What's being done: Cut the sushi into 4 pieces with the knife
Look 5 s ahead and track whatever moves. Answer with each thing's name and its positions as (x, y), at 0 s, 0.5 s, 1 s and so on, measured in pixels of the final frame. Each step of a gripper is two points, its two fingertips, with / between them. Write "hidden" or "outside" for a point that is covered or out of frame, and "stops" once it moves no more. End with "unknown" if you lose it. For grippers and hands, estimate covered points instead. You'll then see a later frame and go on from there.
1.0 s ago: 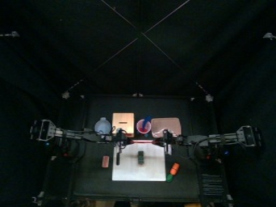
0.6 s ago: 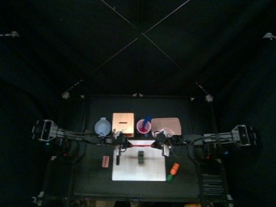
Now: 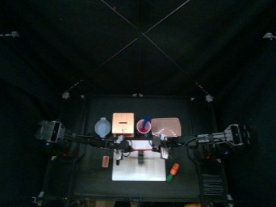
red knife: (141, 150) (142, 152) (142, 152) (142, 154) (141, 154) (141, 155) (141, 151) (141, 155) (142, 157) stops
sushi piece with green center: (141, 154) (141, 154) (141, 154) (141, 154) (141, 155) (141, 151) (141, 148) stops
left gripper: (133, 149)/(133, 151) (135, 151)/(135, 153) (135, 151)/(135, 153) (135, 153)/(135, 155) (134, 154)/(134, 156) (134, 154)/(134, 156) (134, 150)/(134, 152) (134, 154)/(134, 156) (134, 156)/(134, 158) stops
right gripper: (151, 149)/(151, 150) (151, 151)/(151, 153) (151, 151)/(151, 153) (151, 153)/(151, 154) (151, 153)/(151, 155) (151, 154)/(151, 156) (151, 150)/(151, 151) (151, 153)/(151, 155) (152, 156)/(152, 157) stops

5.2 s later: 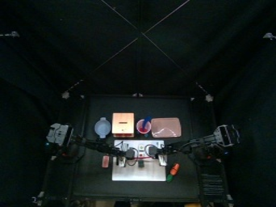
red knife: (142, 158) (142, 157) (142, 156) (142, 158) (142, 160) (142, 162) stops
left gripper: (135, 157)/(135, 159) (135, 156)/(135, 158) (135, 156)/(135, 158) (135, 158)/(135, 160) (136, 160)/(135, 162) (136, 162)/(136, 164) stops

